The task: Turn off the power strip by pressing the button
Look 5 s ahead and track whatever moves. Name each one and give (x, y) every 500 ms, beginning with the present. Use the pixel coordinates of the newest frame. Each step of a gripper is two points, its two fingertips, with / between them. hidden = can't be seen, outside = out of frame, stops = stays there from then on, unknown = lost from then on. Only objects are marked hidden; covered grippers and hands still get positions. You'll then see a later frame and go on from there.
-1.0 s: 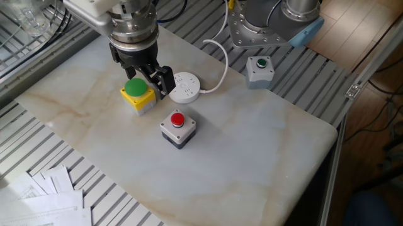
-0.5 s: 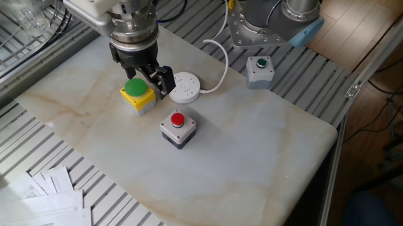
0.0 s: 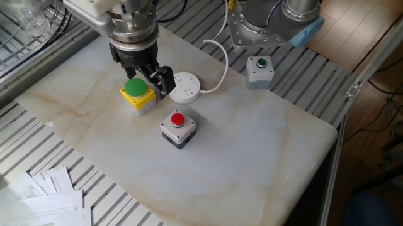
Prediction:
gripper: (162, 94)/(135, 75) (139, 84)/(138, 84) (130, 77)/(129, 77) (151, 75)/(150, 75) (161, 71)/(160, 71) (166, 71)/(166, 71) (169, 60)/(168, 60) (172, 57)/(171, 57) (178, 71)/(177, 72) (180, 78)/(180, 78) (180, 82)/(179, 82)

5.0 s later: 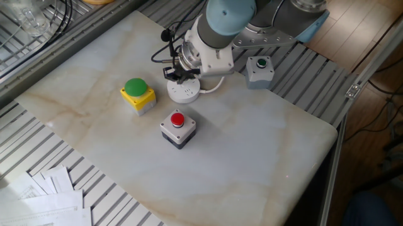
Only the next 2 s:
gripper: (179, 82)/(179, 82) (182, 83)/(181, 83) (183, 84)/(183, 84) (187, 81)/(187, 81) (193, 88)/(192, 87)

